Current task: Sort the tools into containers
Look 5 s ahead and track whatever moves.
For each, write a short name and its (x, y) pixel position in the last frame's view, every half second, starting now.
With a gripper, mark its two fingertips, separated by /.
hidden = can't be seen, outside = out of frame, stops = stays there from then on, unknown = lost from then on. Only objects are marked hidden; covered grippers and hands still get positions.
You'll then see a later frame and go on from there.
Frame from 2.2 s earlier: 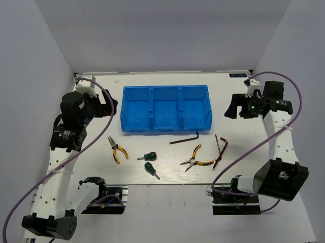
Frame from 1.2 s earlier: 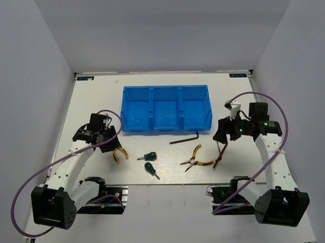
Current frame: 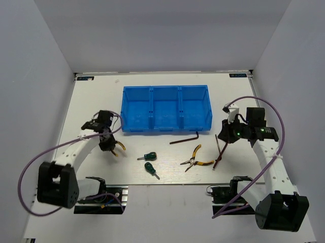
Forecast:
yellow-handled pliers with closed jaws: (115, 144) (131, 118) (140, 108) (141, 114) stops
yellow-and-black long-nose pliers: (196, 159) (196, 159) (196, 159) (196, 159) (196, 159) (197, 161) (167, 121) (144, 95) (137, 103) (133, 108) (132, 110)
robot's left gripper: (111, 148)/(111, 148) (131, 102)/(131, 102) (134, 106)/(141, 106) (140, 111)/(142, 111) (135, 141)/(144, 142) (133, 141)/(143, 140) (134, 145)/(141, 144) (136, 153)/(144, 151) (137, 156)/(146, 155) (142, 145)/(150, 148) (147, 151)/(153, 156)
robot's right gripper: (218, 136)/(219, 136) (215, 139)/(220, 136) (214, 139)/(222, 133) (208, 163)/(208, 153) (203, 167)/(202, 158) (201, 163)/(201, 163) (181, 117)/(181, 116) (148, 98)/(148, 97) (145, 111)/(145, 102) (152, 103)/(153, 96) (198, 114)/(205, 107)

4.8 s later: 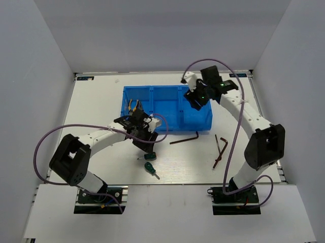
stubby green screwdriver: (148, 156) (147, 158) hidden (164, 117) (162, 117) (160, 116) (159, 115) hidden hidden hidden (160, 114)
stubby green screwdriver: (151, 170) (151, 170) (151, 170) (151, 170) (151, 170) (151, 170) (154, 167) (168, 128) (166, 107) (175, 103) (175, 103)
robot's left gripper: (145, 148)/(152, 153) (149, 155)/(154, 160) (162, 128)/(167, 132) (163, 113)/(171, 117) (135, 99)/(151, 100) (107, 126)/(124, 122) (107, 128)/(124, 124) (127, 125)/(130, 125) (151, 134)/(159, 138) (166, 136)/(172, 141) (172, 141)/(178, 148)
robot's right gripper: (191, 106)/(197, 98) (200, 120)/(207, 114) (202, 127)/(202, 127) (190, 155)/(190, 149) (163, 173)/(164, 164) (141, 169)/(146, 160) (149, 168)/(152, 162) (163, 126)/(167, 121) (162, 106)/(168, 100) (182, 89)/(182, 89) (216, 111)/(216, 111)

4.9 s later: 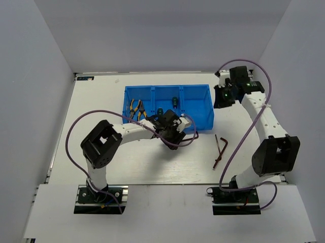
medium brown hex key: (185, 139) (185, 139) (185, 138) (188, 142) (188, 147) (188, 147) (188, 147) (189, 143) (193, 128) (193, 115) (190, 111)
robot's left gripper: (171, 142)/(177, 148) (173, 137)/(179, 143) (178, 142)/(179, 142) (179, 146)/(179, 147) (195, 121)/(195, 121) (188, 135)/(191, 139) (184, 146)/(187, 151) (186, 149)/(186, 149) (193, 137)/(193, 138) (196, 107)/(196, 107) (186, 104)/(195, 107)
robot's right gripper: (214, 107)/(214, 107) (217, 116)/(217, 116) (219, 119)/(220, 119) (221, 125)/(222, 125) (220, 135)/(224, 135) (219, 137)/(226, 137) (220, 137)/(226, 137) (222, 136)/(228, 136) (223, 136)/(229, 136) (224, 138)/(231, 138) (225, 150)/(232, 151)

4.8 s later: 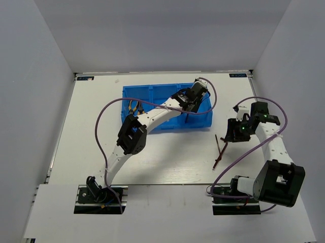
large brown hex key: (221, 153) (222, 153) (223, 153) (212, 129) (200, 108) (193, 107) stops
thin brown hex key: (218, 148) (218, 148) (217, 149) (216, 149) (216, 149) (216, 149) (216, 149) (216, 149) (215, 149) (211, 142) (200, 124)
robot's left gripper: (187, 104)/(194, 107) (186, 102)/(195, 106) (165, 114)/(174, 118) (158, 130)/(167, 133) (166, 137)/(175, 141) (163, 140)/(172, 144) (162, 142)/(170, 146) (161, 143)/(170, 147) (159, 143)/(169, 146) (158, 141)/(167, 145) (155, 140)/(165, 143)
robot's right gripper: (225, 141)/(233, 141) (222, 152)/(230, 153) (224, 151)/(225, 151) (222, 129)/(222, 129) (195, 99)/(196, 99) (190, 103)/(196, 101) (212, 149)/(215, 146) (212, 152)/(218, 148) (215, 148)/(216, 148) (213, 152)/(213, 152) (200, 108)/(200, 108)

